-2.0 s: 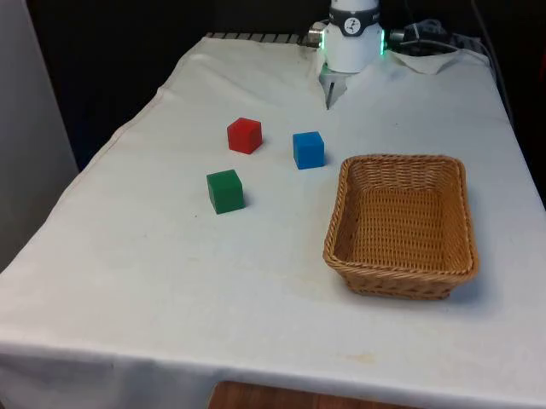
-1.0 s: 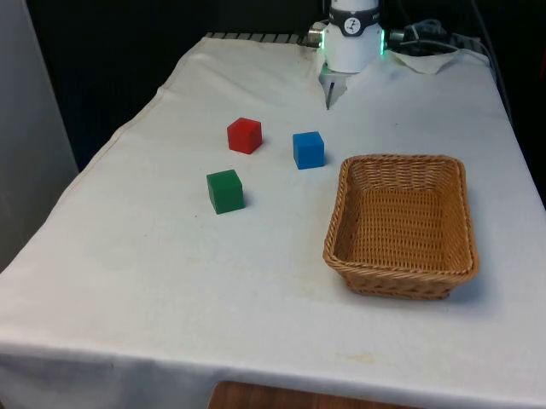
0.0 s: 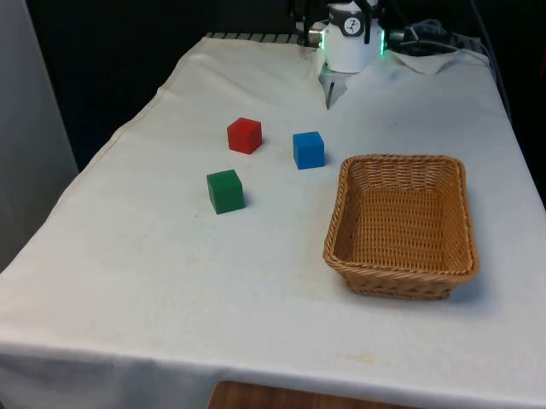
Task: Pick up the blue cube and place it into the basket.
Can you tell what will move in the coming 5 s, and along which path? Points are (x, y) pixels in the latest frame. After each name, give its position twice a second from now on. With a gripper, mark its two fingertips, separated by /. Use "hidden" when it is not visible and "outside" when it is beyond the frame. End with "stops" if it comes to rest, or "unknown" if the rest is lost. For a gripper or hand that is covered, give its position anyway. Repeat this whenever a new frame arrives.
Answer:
blue cube: (309, 150) (309, 150) (309, 150) (309, 150) (309, 150) (309, 150) (308, 150) (307, 150) (305, 151) (304, 151) (302, 141)
gripper: (305, 45)/(367, 43) (299, 60)/(358, 58) (293, 73)/(350, 72) (293, 95)/(347, 93) (293, 119)/(345, 118) (287, 135)/(338, 134) (286, 140)/(335, 139) (287, 145)/(328, 145) (288, 151)/(321, 151) (288, 151)/(319, 151) (286, 142)/(318, 143)

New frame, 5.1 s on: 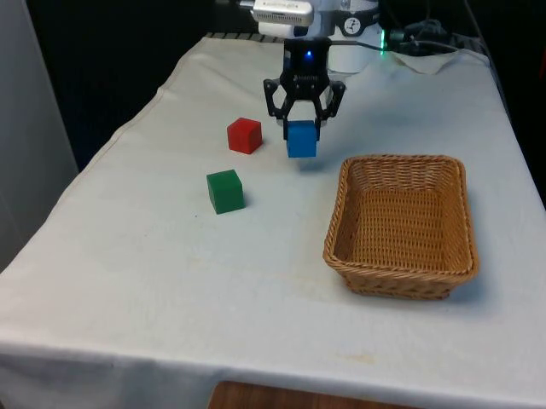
blue cube: (301, 139) (299, 128) (302, 122) (310, 119) (324, 120) (348, 127) (371, 141) (387, 161) (391, 180) (393, 199) (395, 215)
gripper: (285, 140)/(317, 141) (282, 128)/(316, 129) (285, 122)/(320, 123) (292, 119)/(328, 121) (305, 120)/(343, 122) (327, 127)/(368, 128) (350, 141)/(391, 141) (365, 162)/(407, 162) (370, 181)/(412, 181) (372, 200)/(414, 199) (373, 215)/(416, 213)

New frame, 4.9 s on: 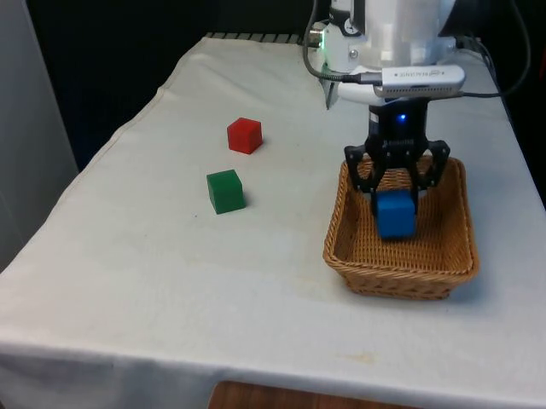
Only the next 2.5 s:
gripper: (374, 215)/(415, 213) (369, 215)/(421, 212) (362, 210)/(428, 208) (363, 191)/(432, 188) (347, 164)/(420, 163) (323, 137)/(397, 136)

